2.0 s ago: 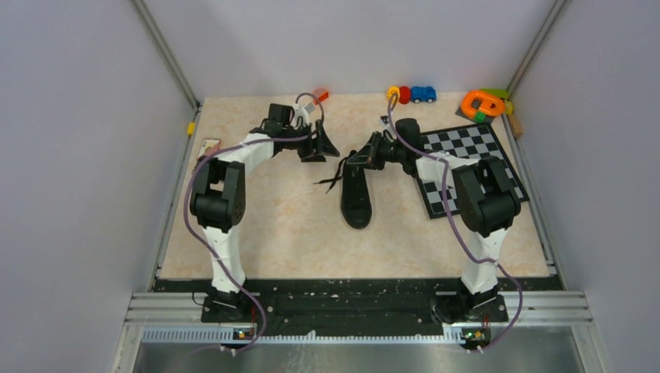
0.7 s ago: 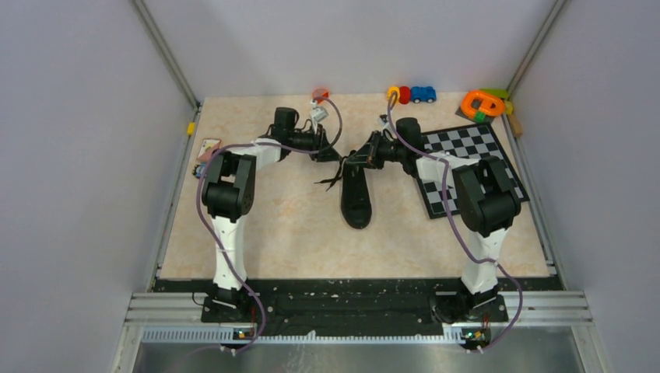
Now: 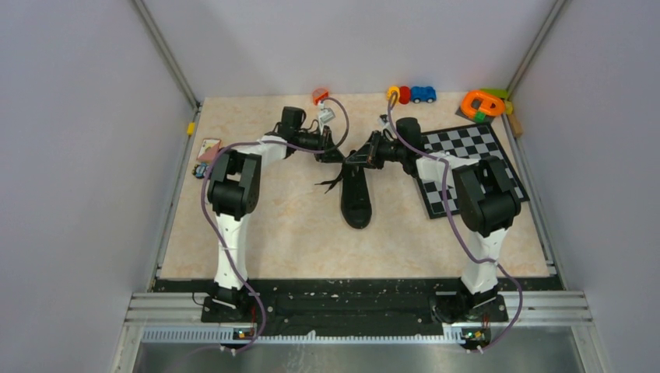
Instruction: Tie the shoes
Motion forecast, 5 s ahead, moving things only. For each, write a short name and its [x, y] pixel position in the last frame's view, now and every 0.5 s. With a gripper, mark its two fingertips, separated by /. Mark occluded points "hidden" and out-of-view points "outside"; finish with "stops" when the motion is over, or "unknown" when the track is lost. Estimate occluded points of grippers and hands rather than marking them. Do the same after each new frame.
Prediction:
robot's left gripper: [346, 159]/[346, 160] [346, 160]/[346, 160] [342, 164]/[342, 164] [343, 165]/[343, 165] [350, 176]/[350, 176] [354, 175]/[354, 175] stops
robot's right gripper: [348, 162]/[348, 162] [348, 162]/[348, 162] [348, 162]/[348, 162] [349, 165]/[349, 165] [349, 165]/[349, 165] [350, 167]/[350, 167] [351, 163]/[351, 163] [351, 165]/[352, 166] [353, 160]/[358, 166] [355, 160]/[363, 169] [359, 153]/[365, 158]

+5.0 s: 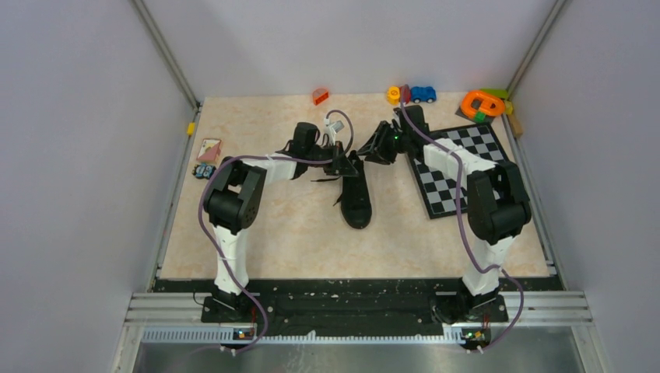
robot's right gripper: [359, 153]/[365, 158] [361, 158]/[366, 161] [360, 159]/[364, 162] [362, 160]/[362, 160] [356, 151]/[356, 151] [354, 148]/[354, 148] [360, 147]/[366, 151] [377, 171]/[378, 172] [366, 172]/[367, 172] [362, 172]/[363, 173] [359, 168]/[360, 169]

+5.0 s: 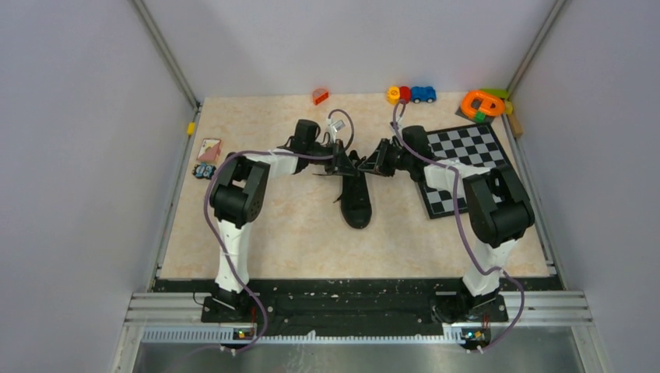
robot's right gripper: [359, 168]/[360, 169] [359, 171]/[362, 172] [366, 177]/[368, 178] [374, 183]/[376, 184] [369, 180]/[370, 180] [361, 174]/[362, 175] [354, 167]/[356, 167] [356, 167]/[358, 167] [359, 168]/[362, 169] [365, 171]/[369, 172] [371, 175]/[374, 176]

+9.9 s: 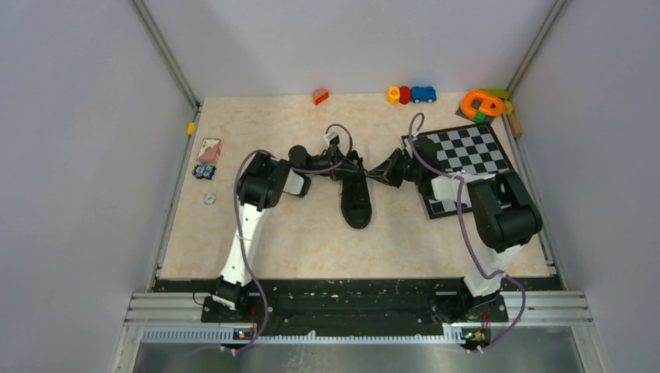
robot's left gripper: [361, 170]/[361, 170] [352, 171]/[352, 170] [346, 164]/[347, 162] [349, 152]/[365, 150] [353, 155]/[366, 157] [361, 159]/[362, 159] [358, 163]/[358, 163] [347, 172]/[347, 172] [340, 179]/[340, 179] [343, 175]/[343, 175] [347, 167]/[347, 167]
robot's right gripper: [367, 175]/[367, 175] [365, 178]/[365, 178] [362, 178]/[362, 178] [361, 177]/[361, 177] [360, 177]/[360, 177] [360, 177]/[360, 177] [361, 181]/[361, 181] [363, 188]/[363, 188] stops

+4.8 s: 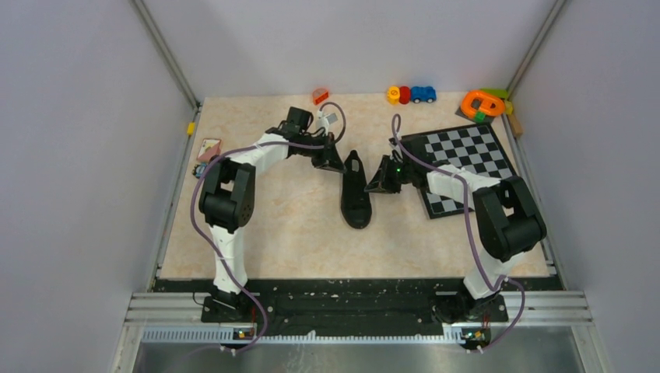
robot's right gripper: [366, 190]/[366, 190] [370, 182]/[374, 183] [366, 165]/[369, 166] [363, 173]/[366, 173] [363, 177]/[366, 177] [366, 181]/[369, 180] [360, 178]/[363, 177] [357, 182]/[359, 181] [360, 187]/[360, 187] [364, 192]/[364, 192] [371, 192]/[371, 192]

